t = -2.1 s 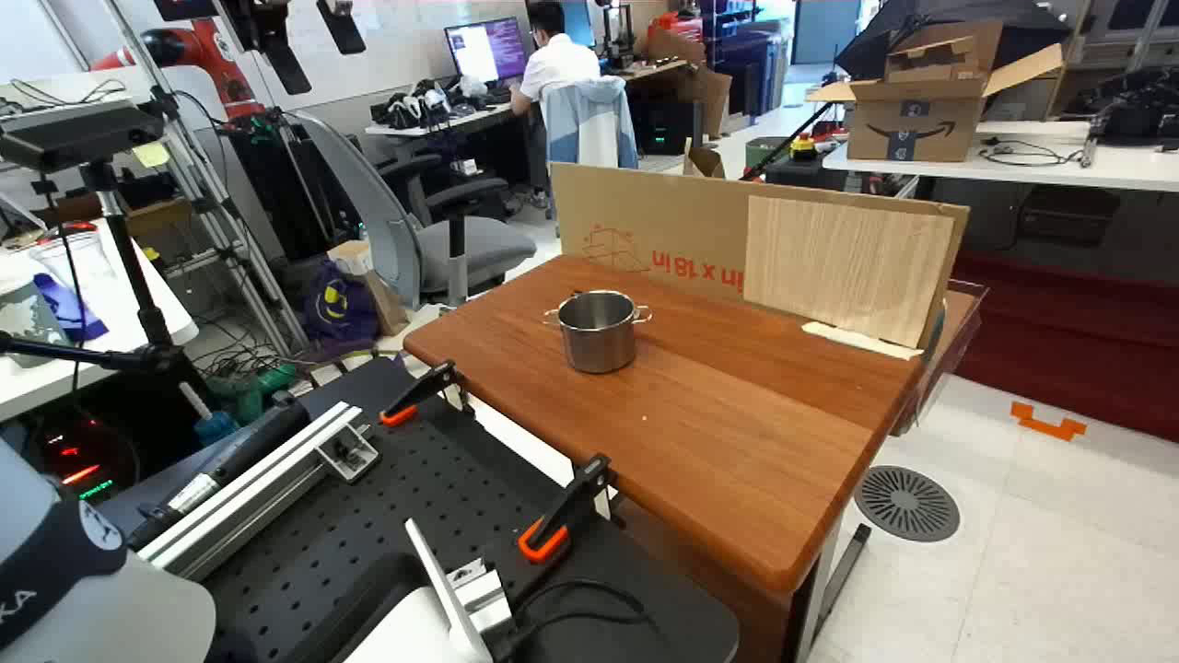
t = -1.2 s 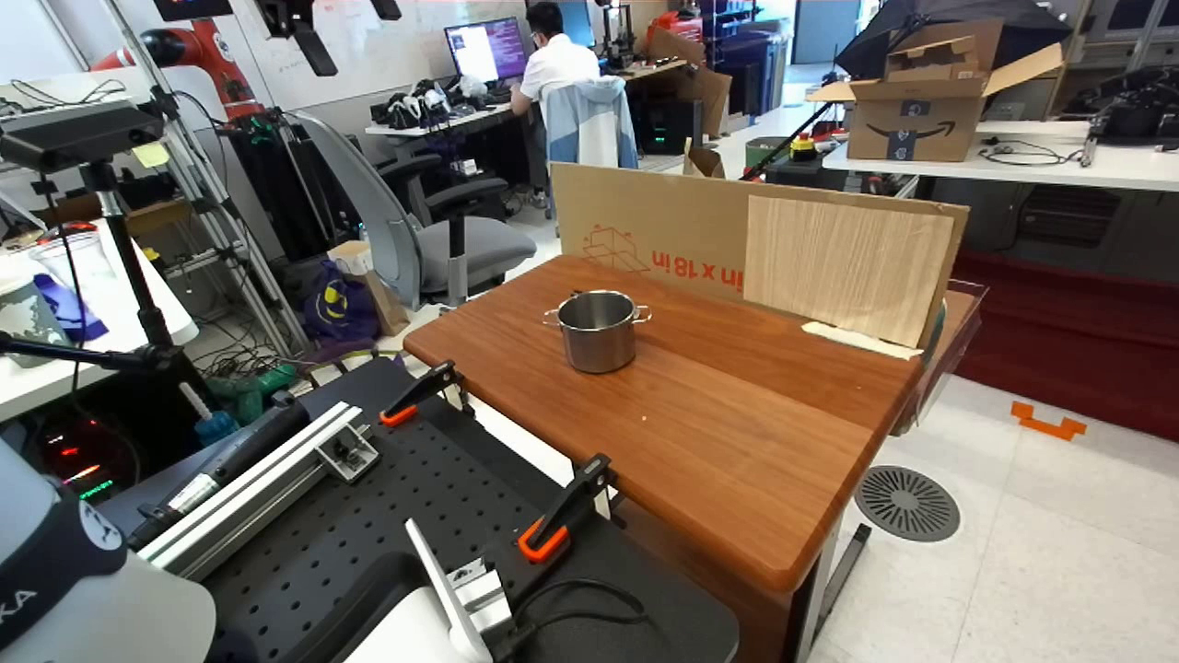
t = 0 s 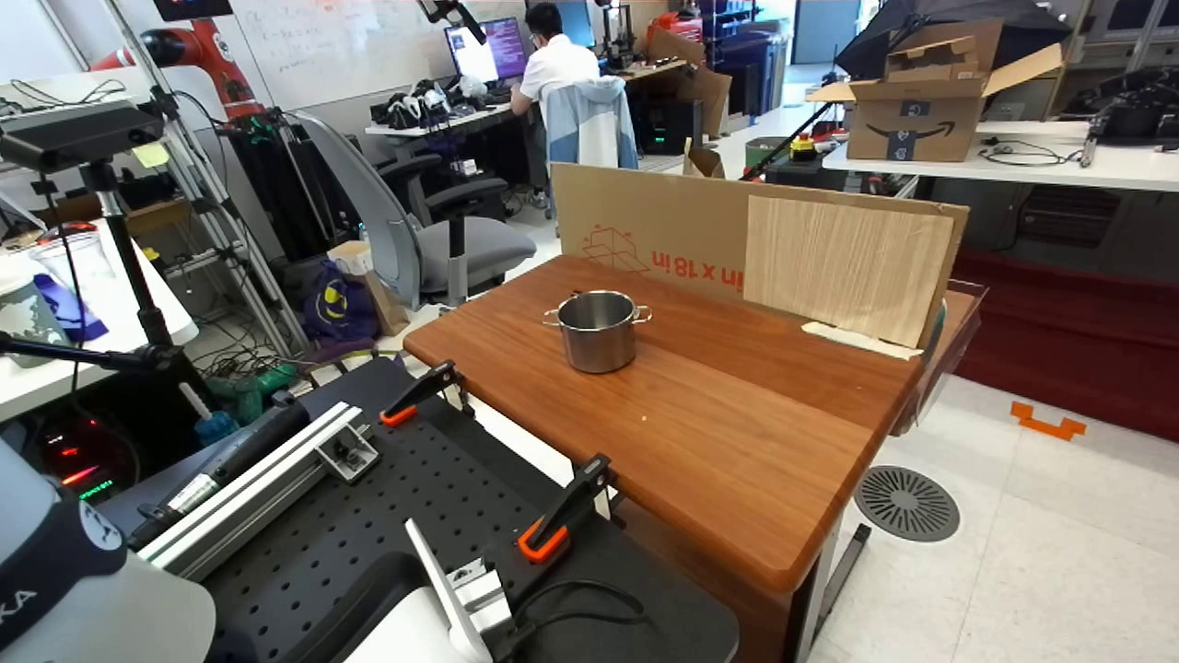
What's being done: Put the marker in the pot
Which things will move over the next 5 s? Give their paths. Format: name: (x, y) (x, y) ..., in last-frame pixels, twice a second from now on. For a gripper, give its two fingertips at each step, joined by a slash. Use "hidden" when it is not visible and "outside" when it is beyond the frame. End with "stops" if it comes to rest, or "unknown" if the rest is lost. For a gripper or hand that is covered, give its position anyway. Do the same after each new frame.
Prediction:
gripper: outside/(490, 36) outside/(489, 38) (553, 59)/(502, 100) (530, 123)/(498, 160) (503, 163)/(480, 202) (482, 180)/(458, 219) (493, 167)/(467, 204) (493, 188)/(462, 220) (518, 208)/(480, 235) (556, 228)/(513, 252) (569, 244)/(525, 267)

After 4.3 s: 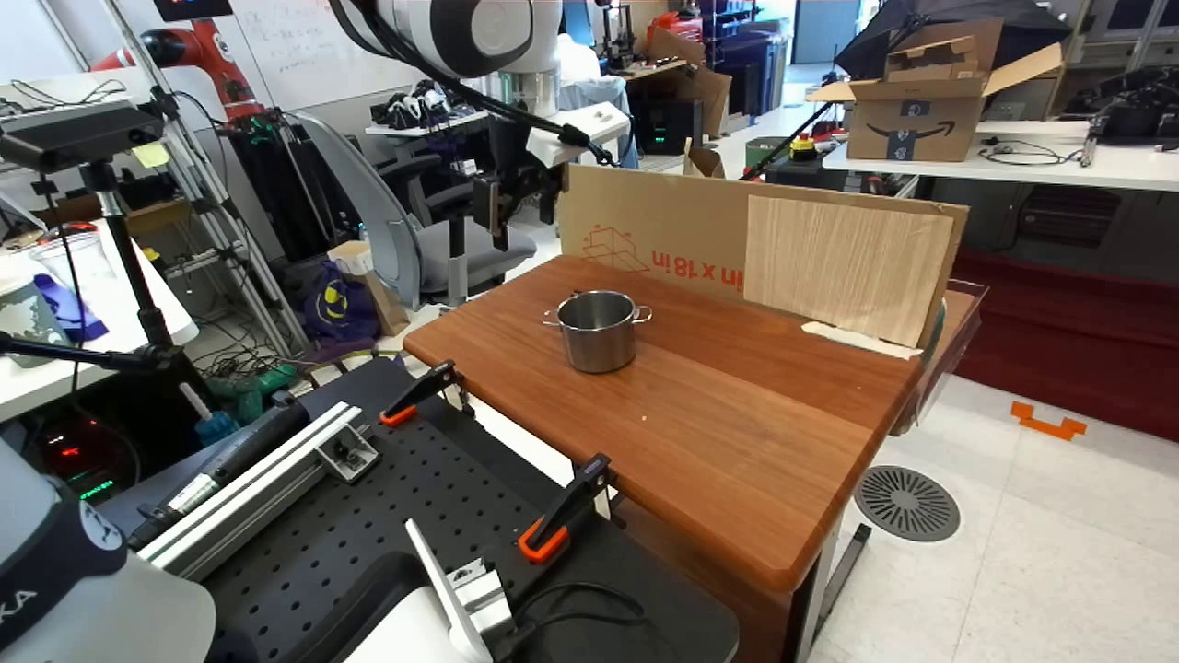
black and white marker: (599, 298) (599, 298) (599, 298) (599, 298) (599, 298) (599, 298) (597, 299) (573, 289) (550, 262) (526, 234) (515, 221)
gripper: (545, 223)/(504, 248) (566, 236)/(522, 260) (584, 253)/(541, 276) (600, 250)/(561, 275) (591, 274)/(554, 297) (594, 291)/(567, 307) (584, 295)/(576, 300) (559, 284)/(552, 288) (532, 230)/(527, 235) (495, 212)/(492, 219) (489, 205)/(484, 213)

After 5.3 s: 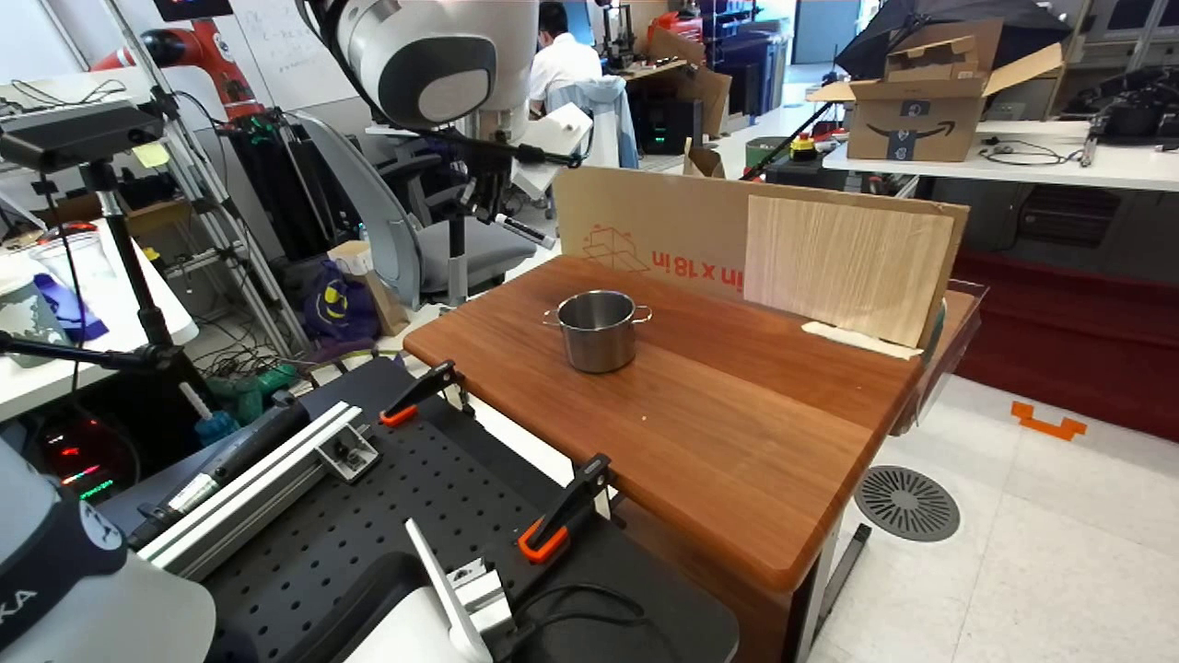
black and white marker: (519, 228) (526, 237) (532, 246) (543, 253) (547, 264) (554, 274) (566, 284) (574, 294) (581, 308) stops
gripper: (491, 212)/(485, 220) (497, 211)/(491, 220) (498, 222)/(491, 232) (512, 228)/(504, 237) (517, 234)/(508, 243) (524, 246)/(514, 255) (537, 252)/(527, 261) (547, 257)/(537, 265) (553, 271)/(543, 278) (565, 264)/(542, 281) (580, 249)/(530, 286)

